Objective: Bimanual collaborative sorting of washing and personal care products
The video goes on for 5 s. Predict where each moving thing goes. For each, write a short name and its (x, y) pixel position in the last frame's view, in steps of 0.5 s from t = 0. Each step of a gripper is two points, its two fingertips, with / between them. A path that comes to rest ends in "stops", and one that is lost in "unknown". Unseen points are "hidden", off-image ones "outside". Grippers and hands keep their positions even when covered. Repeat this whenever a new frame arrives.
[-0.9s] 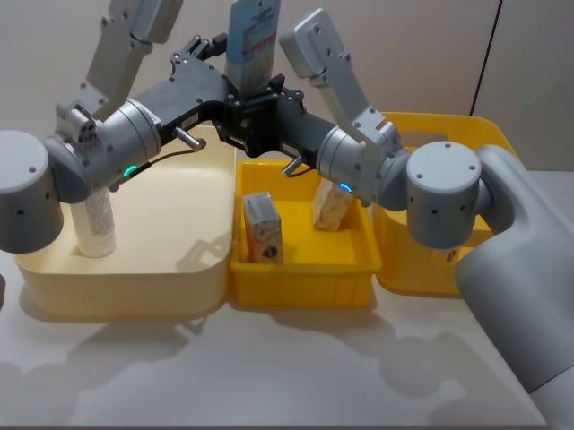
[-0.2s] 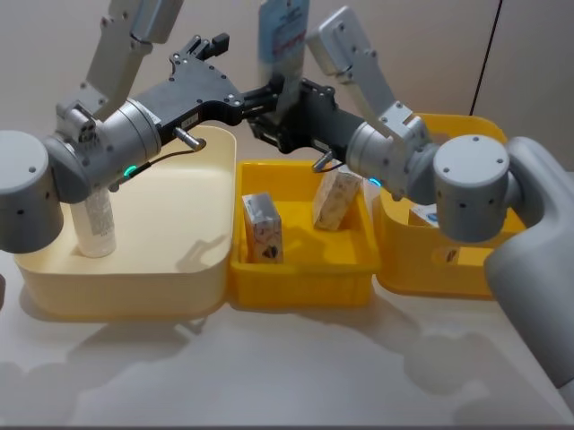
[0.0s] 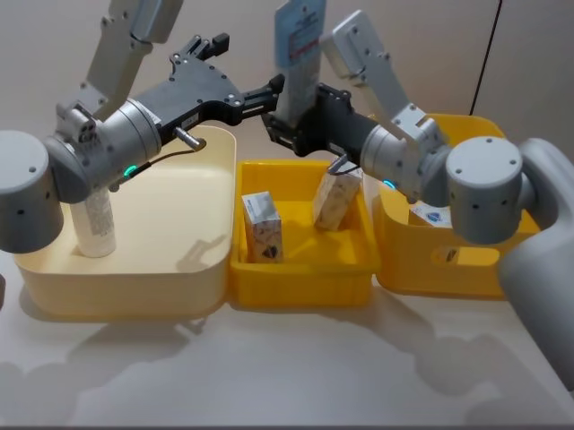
blue and white tube: (298, 59) (341, 55) (412, 21) (419, 36) (425, 50) (432, 64) (429, 83) (425, 101) (421, 129) (416, 199) (415, 213)
white carton with blue logo: (436, 231) (436, 231) (436, 231) (436, 231) (436, 231) (436, 231) (436, 231) (436, 231) (433, 230) (420, 227) (426, 230)
robot's right gripper: (269, 113)/(299, 88) (312, 109)/(342, 85) (388, 72)/(421, 49) (431, 66)/(462, 46) (423, 86)/(449, 69) (408, 121)/(428, 106) (410, 150)/(427, 136) (416, 158)/(432, 144) (417, 162)/(437, 145) stops

